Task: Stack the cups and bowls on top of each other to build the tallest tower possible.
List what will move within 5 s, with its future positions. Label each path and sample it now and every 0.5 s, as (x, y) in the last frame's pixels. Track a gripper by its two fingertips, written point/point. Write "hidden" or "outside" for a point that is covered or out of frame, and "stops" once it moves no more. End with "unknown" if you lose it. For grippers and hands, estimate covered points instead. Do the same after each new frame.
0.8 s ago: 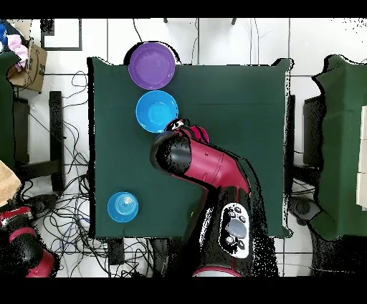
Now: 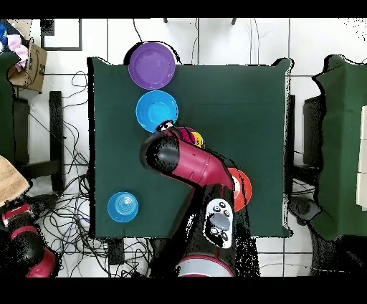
pink cup: (181, 142) (180, 141) (180, 140) (180, 141) (179, 141) (179, 140) (177, 137) (173, 132) (172, 151) (176, 160) (179, 163)
yellow cup: (193, 142) (192, 145) (191, 145) (192, 145) (192, 146) (192, 147) (192, 147) (192, 148) (194, 159) (196, 166) (198, 171)
dark purple bowl: (184, 147) (185, 148) (185, 148) (185, 148) (185, 148) (185, 148) (185, 148) (185, 149) (181, 157) (183, 163) (185, 166)
second yellow cup: hidden hidden hidden hidden hidden hidden hidden (178, 159) (179, 167) hidden hidden
gripper: (180, 130)/(180, 130) (178, 127)/(178, 127) (179, 126)/(179, 126) (177, 127)/(177, 127) (175, 127)/(175, 127) (174, 127)/(174, 127) (168, 124)/(168, 124) (168, 120)/(168, 120) (165, 140)/(165, 140) (172, 147)/(172, 147) (177, 149)/(177, 149)

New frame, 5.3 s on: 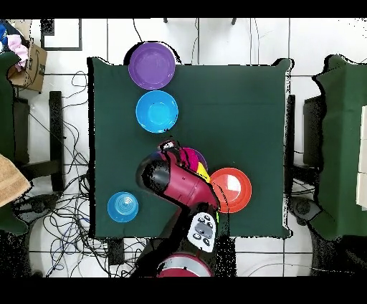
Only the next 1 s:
pink cup: (183, 162) (188, 168) (185, 172)
yellow cup: (199, 175) (194, 189) (190, 190)
dark purple bowl: (187, 169) (185, 176) (183, 180)
gripper: (181, 149)/(181, 149) (183, 155)/(183, 155) (180, 159)/(180, 159)

